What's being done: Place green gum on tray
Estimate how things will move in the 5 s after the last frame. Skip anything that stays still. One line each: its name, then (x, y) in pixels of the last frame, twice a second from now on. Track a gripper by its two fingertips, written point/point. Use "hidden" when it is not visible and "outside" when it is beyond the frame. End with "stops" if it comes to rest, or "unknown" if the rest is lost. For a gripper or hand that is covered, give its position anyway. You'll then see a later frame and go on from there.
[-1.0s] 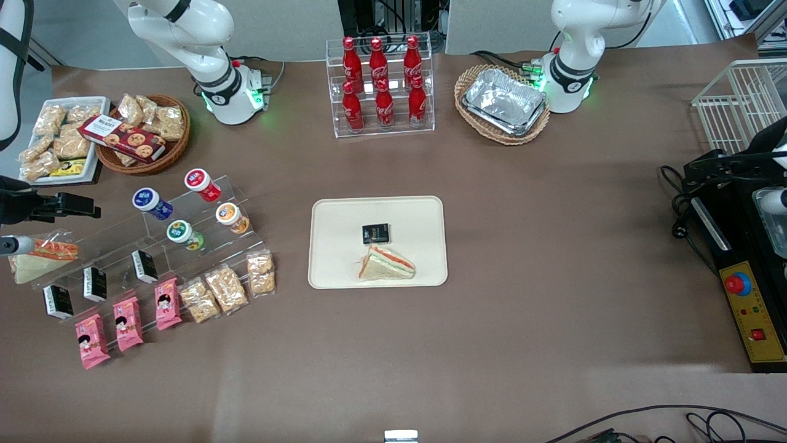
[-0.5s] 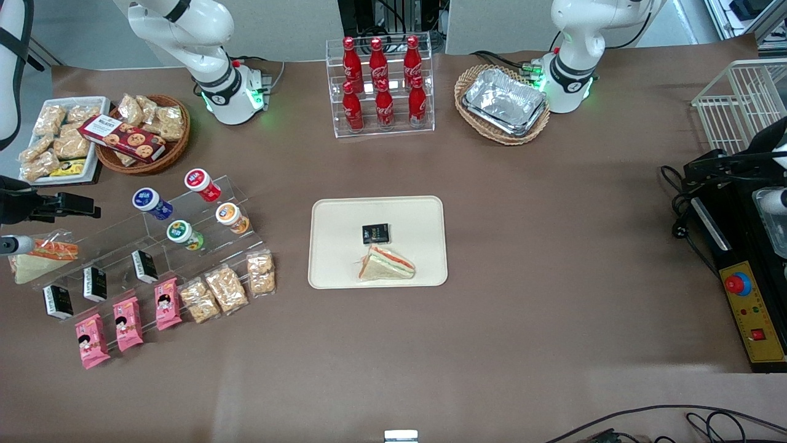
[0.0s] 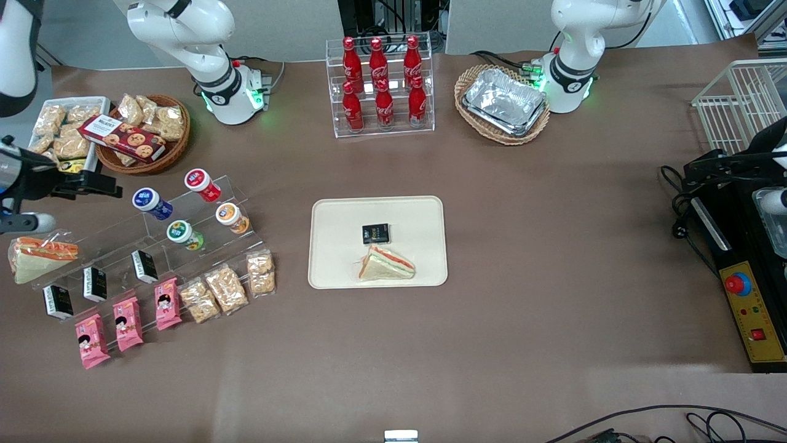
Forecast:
gripper: (78, 195)/(120, 193) (112, 194)/(150, 192) (138, 202)/(174, 199) (160, 208)/(196, 204) (190, 209)/(224, 205) (173, 227)/(208, 221) (165, 236)/(199, 229) (167, 239)/(200, 232) (166, 239)/(191, 233) (165, 240)/(185, 233) (128, 226)/(151, 218)

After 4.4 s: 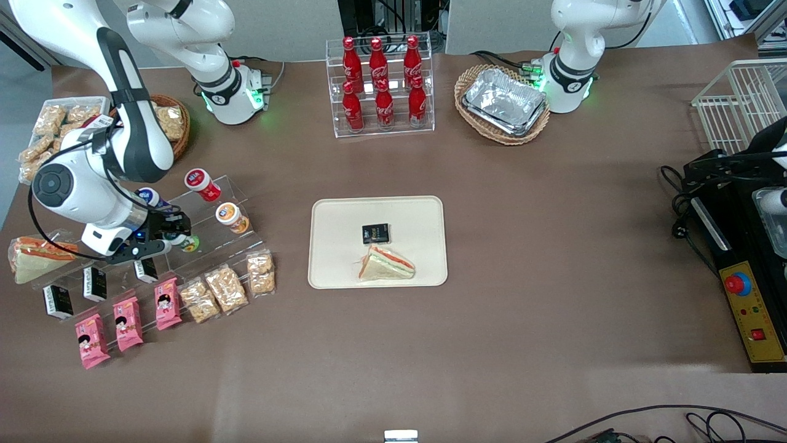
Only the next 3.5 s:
green gum bottle: (182, 237) (193, 227) (204, 216) (210, 209) hidden hidden hidden hidden
gripper: (168, 239)/(188, 234) (138, 231)/(160, 223) (120, 211)/(145, 202) (228, 211)/(251, 206) (286, 212)/(308, 210) (316, 214)/(336, 212) (323, 220)/(342, 218) (309, 226)/(340, 225)

